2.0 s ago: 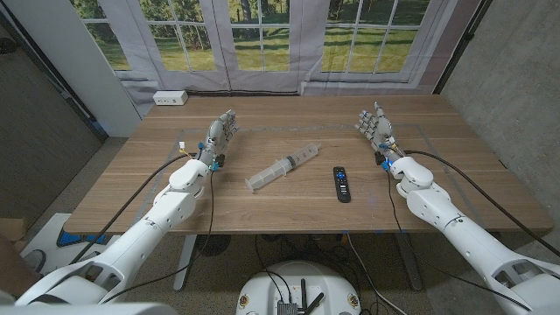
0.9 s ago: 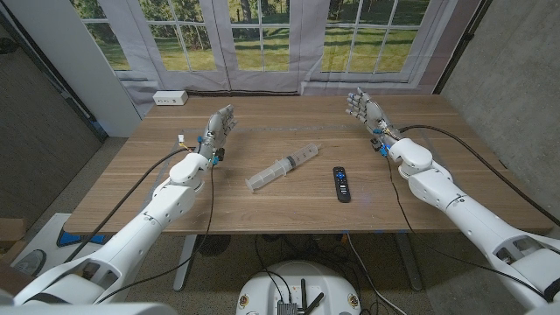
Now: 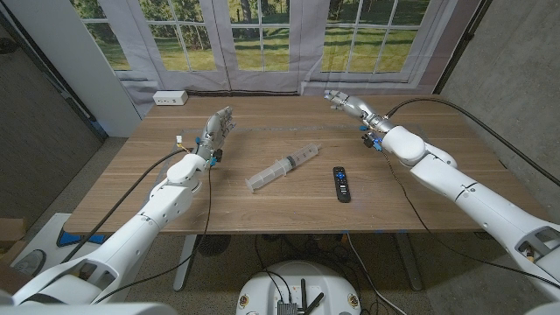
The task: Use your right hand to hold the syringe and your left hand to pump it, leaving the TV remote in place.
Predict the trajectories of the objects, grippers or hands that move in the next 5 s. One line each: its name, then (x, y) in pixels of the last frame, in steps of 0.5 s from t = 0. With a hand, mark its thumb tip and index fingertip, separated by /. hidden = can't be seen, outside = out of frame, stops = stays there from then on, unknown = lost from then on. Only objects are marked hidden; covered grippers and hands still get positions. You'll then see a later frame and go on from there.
left robot hand: (228, 107)/(232, 110) (229, 108)/(233, 112) (230, 108)/(233, 113) (230, 110)/(234, 113) (231, 111)/(235, 115) (233, 113)/(236, 116) (234, 113)/(237, 117) (235, 114)/(238, 119) (237, 116)/(240, 120) stops
right robot hand: (331, 97)/(326, 92) (311, 108)/(312, 94) (305, 119)/(301, 101) (302, 132)/(294, 108) (302, 142)/(291, 117) (303, 149)/(289, 126) (306, 156)/(287, 134) (308, 163)/(286, 143) (309, 167)/(285, 149) (310, 167)/(287, 154) (308, 164)/(289, 154)

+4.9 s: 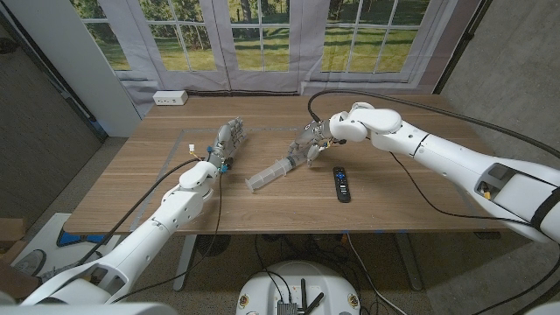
large clear plastic syringe: (283, 167) (283, 167) (284, 166) (286, 163) (289, 156) (292, 149) (297, 141) (303, 134) (308, 125) (316, 120) (323, 116)
left robot hand: (239, 117)/(242, 122) (239, 118)/(243, 122) (240, 118)/(244, 122) (240, 117)/(245, 121) (242, 115)/(247, 119) (244, 113)/(248, 116) (247, 110)/(251, 113) (249, 106)/(253, 109) (255, 100)/(258, 102) (254, 95)/(257, 97) (255, 90)/(258, 91)
right robot hand: (309, 165)/(289, 155) (307, 161)/(290, 153) (306, 159)/(290, 152) (307, 155)/(292, 149) (311, 150)/(297, 143) (314, 145)/(302, 137) (320, 138)/(308, 130) (326, 134)/(315, 124) (329, 130)/(322, 118) (334, 128)/(331, 114) (339, 126)/(338, 111)

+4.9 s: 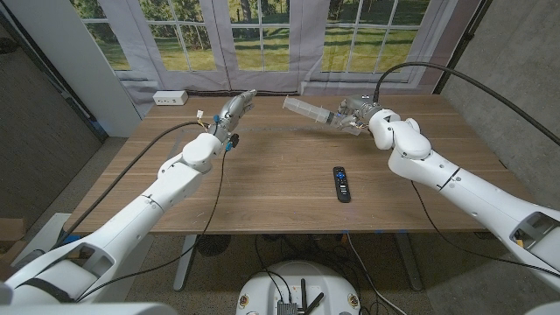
left robot hand: (254, 91)/(256, 93) (260, 84)/(264, 87) (266, 77)/(271, 82) (271, 75)/(276, 80) (274, 77)/(280, 82) (279, 79)/(285, 85) (283, 80)/(288, 86) (285, 81)/(290, 86) (287, 82)/(292, 87) (289, 84)/(294, 89) (291, 85)/(295, 91)

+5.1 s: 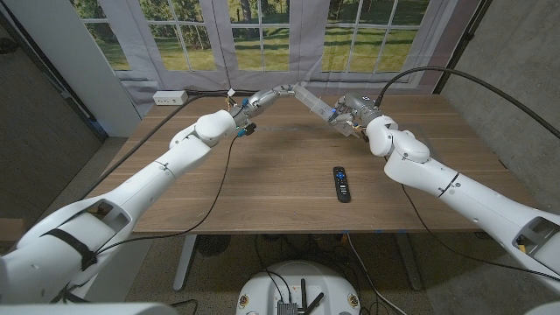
left robot hand: (291, 86)/(296, 91) (292, 86)/(297, 91) (293, 85)/(297, 90) (294, 86)/(299, 91) (295, 87)/(300, 92) (298, 89)/(302, 95) (301, 92)/(305, 98) (301, 93)/(306, 99) (300, 92)/(305, 98) (297, 90)/(301, 96) (289, 89)/(293, 95)

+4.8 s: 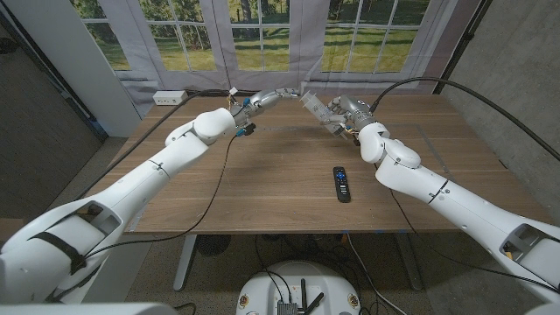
large clear plastic syringe: (325, 116) (325, 116) (325, 116) (322, 117) (317, 118) (310, 120) (302, 123) (294, 130) (290, 138) (287, 146) (285, 151)
left robot hand: (295, 89)/(299, 95) (280, 88)/(284, 93) (266, 86)/(268, 91) (254, 90)/(253, 96) (244, 97)/(243, 103) (237, 103)/(237, 108) (229, 108)/(232, 113) (225, 112)/(227, 117) stops
right robot hand: (324, 123)/(329, 108) (324, 123)/(329, 108) (324, 123)/(329, 108) (322, 123)/(326, 108) (318, 124)/(321, 109) (312, 126)/(313, 111) (306, 128)/(304, 113) (299, 134)/(296, 119) (295, 143)/(291, 128) (292, 150)/(286, 136) (289, 156)/(283, 141)

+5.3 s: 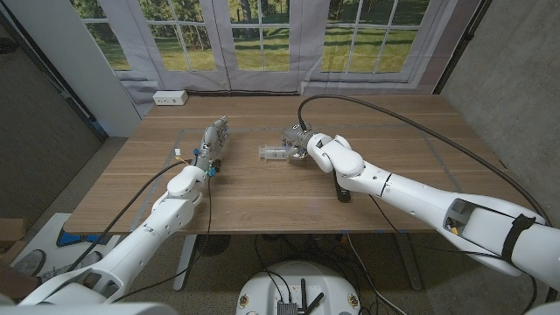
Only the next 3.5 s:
right robot hand: (288, 157)/(283, 143) (288, 158)/(281, 144) (286, 160)/(277, 144) (285, 162)/(275, 141) (283, 159)/(275, 136) (281, 154)/(274, 130) (286, 143)/(283, 121) (291, 133)/(292, 111)

